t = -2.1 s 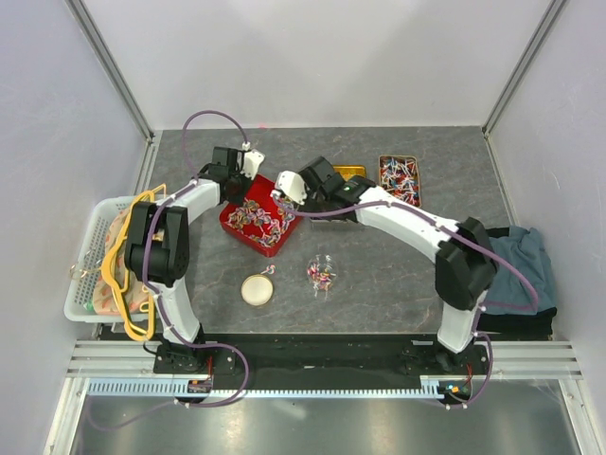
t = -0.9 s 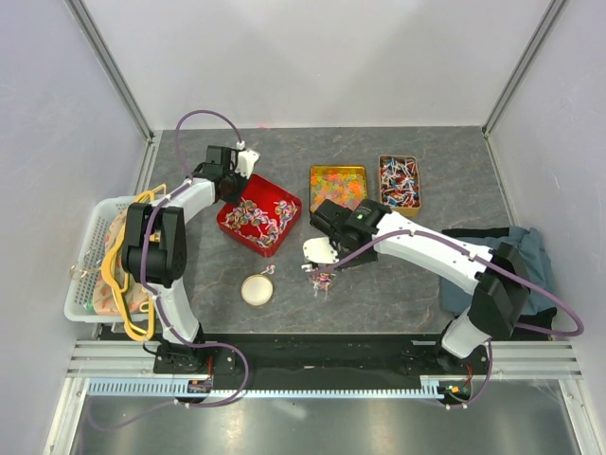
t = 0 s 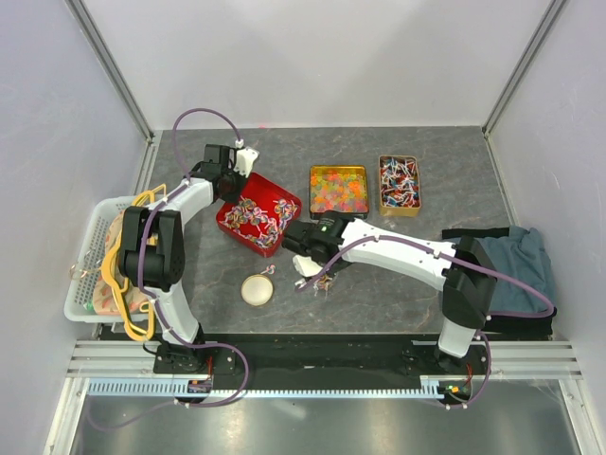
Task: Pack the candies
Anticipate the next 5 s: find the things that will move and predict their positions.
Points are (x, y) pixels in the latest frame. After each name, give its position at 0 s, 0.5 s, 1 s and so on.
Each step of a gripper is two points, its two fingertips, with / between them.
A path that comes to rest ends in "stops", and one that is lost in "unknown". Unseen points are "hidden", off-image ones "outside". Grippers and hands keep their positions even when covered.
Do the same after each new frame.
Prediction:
clear plastic scoop: (365, 234) (365, 232) hidden hidden hidden hidden hidden (324, 216) stops
robot's left gripper: (239, 196)/(239, 196) (239, 196)/(239, 196) (240, 196)/(240, 196) (241, 191)/(246, 194) (250, 162)/(266, 175) (269, 172)/(273, 181) (275, 180)/(275, 180) (276, 181)/(276, 181) (278, 182)/(278, 182) (277, 180)/(278, 182) (239, 167)/(252, 172)
robot's right gripper: (365, 247)/(361, 238) (361, 238)/(357, 229) (357, 237)/(352, 229) (344, 229)/(342, 220) (323, 208)/(324, 199) (309, 198)/(312, 189) (307, 195)/(310, 186) (309, 197)/(315, 182) (311, 197)/(314, 191) (311, 197)/(315, 189) (325, 193)/(329, 185)

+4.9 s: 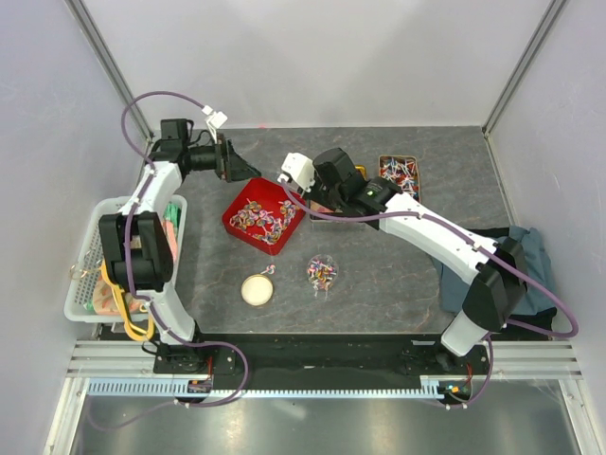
clear plastic scoop: (327, 213) (327, 213) (327, 213) (327, 216) (327, 220) hidden hidden (336, 223) stops
robot's left gripper: (253, 168)/(261, 174) (226, 180)/(247, 186) (229, 191)/(242, 198) (232, 199)/(243, 206) (243, 198)/(243, 198) (247, 164)/(247, 164) (249, 179)/(249, 179) (250, 180)/(250, 180) (253, 185)/(253, 185) (254, 193)/(254, 193) (254, 198)/(254, 198)
robot's right gripper: (322, 192)/(326, 184) (329, 192)/(333, 184) (331, 195)/(335, 187) (335, 200)/(339, 192) (341, 204)/(342, 195) (333, 198)/(332, 190) (324, 200)/(321, 193) (313, 202)/(307, 196) (310, 210)/(305, 203) (310, 219)/(305, 213) (302, 229)/(297, 222)

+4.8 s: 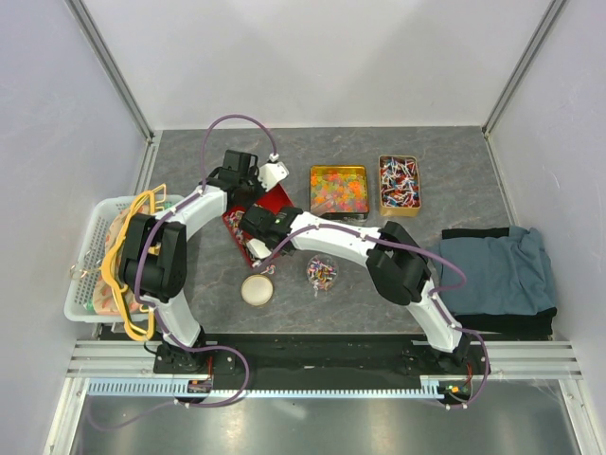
red candy tray: (260, 222) (259, 224) (257, 226) (257, 227) (257, 227) (258, 228) (262, 226) (265, 225) (265, 223) (258, 218) (250, 212)
robot's left gripper: (255, 196)/(255, 196) (254, 200)/(254, 200) (253, 201)/(253, 201) (250, 200)/(250, 200) (252, 201)/(252, 201) (252, 201)/(252, 201) (253, 199)/(253, 199) (251, 202)/(251, 202) (251, 202)/(251, 202) (240, 195)/(240, 195) (226, 197)/(226, 197)
robot's right gripper: (308, 222)/(303, 215) (301, 232)/(297, 225) (299, 235)/(295, 228) (293, 236)/(290, 228) (284, 245)/(282, 237) (284, 244)/(284, 237) (293, 235)/(294, 227) (294, 232)/(295, 224) (295, 227)/(296, 219) (305, 232)/(306, 223) (342, 241)/(343, 232)

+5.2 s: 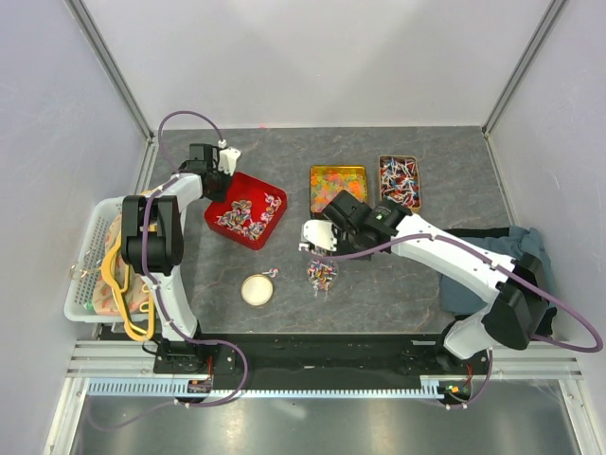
clear plastic scoop: hidden hidden hidden (365, 237) (357, 234) (353, 233) stops
robot's right gripper: (357, 253)/(357, 245) (377, 258)/(376, 249) (374, 256)/(372, 248) (371, 251)/(367, 243) (366, 249)/(361, 242) (367, 240)/(362, 232) (356, 242)/(351, 235) (365, 257)/(360, 250) (351, 245)/(346, 238) (365, 253)/(361, 245) (372, 261)/(367, 253)

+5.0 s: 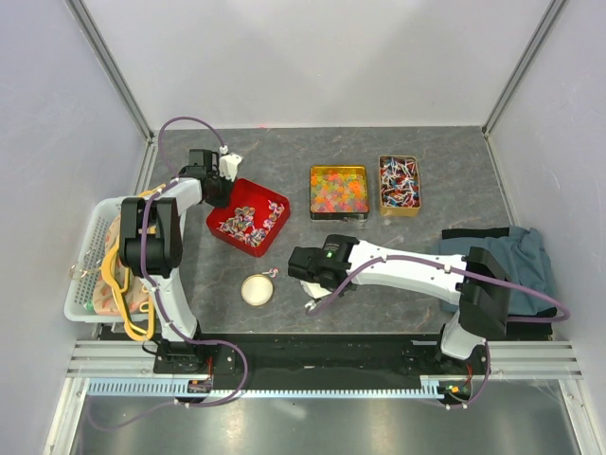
red candy tray: (248, 217) (248, 217) (248, 217) (249, 219) (249, 221) (250, 222) (248, 215) (243, 202) (239, 189) stops
clear plastic scoop: (352, 234) (352, 234) (358, 228) hidden (414, 255) (406, 246) (400, 239) (395, 234) (390, 229) stops
robot's left gripper: (230, 203)/(230, 203) (230, 204)/(230, 204) (230, 204)/(230, 204) (231, 205)/(231, 205) (232, 207)/(232, 207) (232, 208)/(232, 208) (232, 208)/(232, 208) (226, 202)/(226, 202) (216, 185)/(217, 185) (210, 181)/(232, 182) (190, 176)/(217, 179)
robot's right gripper: (372, 261)/(367, 253) (361, 254)/(357, 247) (343, 236)/(339, 227) (387, 241)/(387, 232) (406, 260)/(408, 253) (389, 248)/(392, 241) (386, 245)/(390, 237) (383, 231)/(388, 220) (372, 229)/(378, 217) (312, 253)/(313, 240) (281, 278)/(280, 270)

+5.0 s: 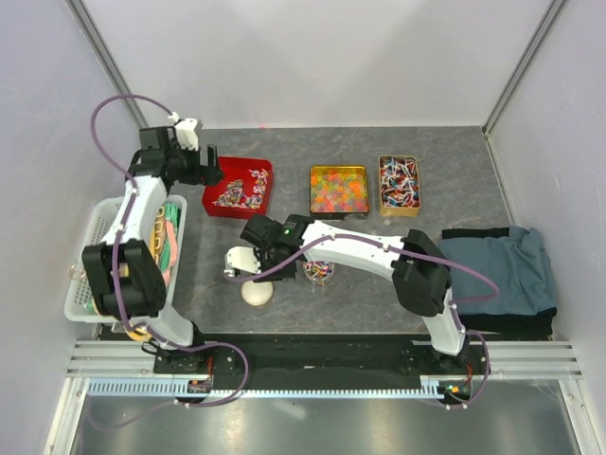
round gold jar lid: (257, 290) (257, 290) (257, 290) (257, 290) (257, 290) (256, 287) hidden (281, 209) (285, 169) (290, 152) (299, 147)
robot's left gripper: (196, 172)/(222, 176) (190, 191)/(215, 203) (252, 236)/(257, 268) (254, 278)/(249, 308) (251, 293)/(248, 311) (254, 300)/(254, 300) (263, 284)/(263, 284) (278, 234)/(278, 234) (279, 177)/(279, 177) (285, 152)/(285, 152) (295, 148)/(295, 148)
robot's right gripper: (283, 279)/(282, 270) (279, 274)/(278, 266) (315, 210)/(323, 189) (342, 196)/(355, 176) (342, 195)/(355, 174) (342, 195)/(355, 174) (340, 196)/(357, 169) (341, 186)/(360, 159) (329, 171)/(346, 142) (322, 191)/(336, 159) (300, 176)/(314, 147)

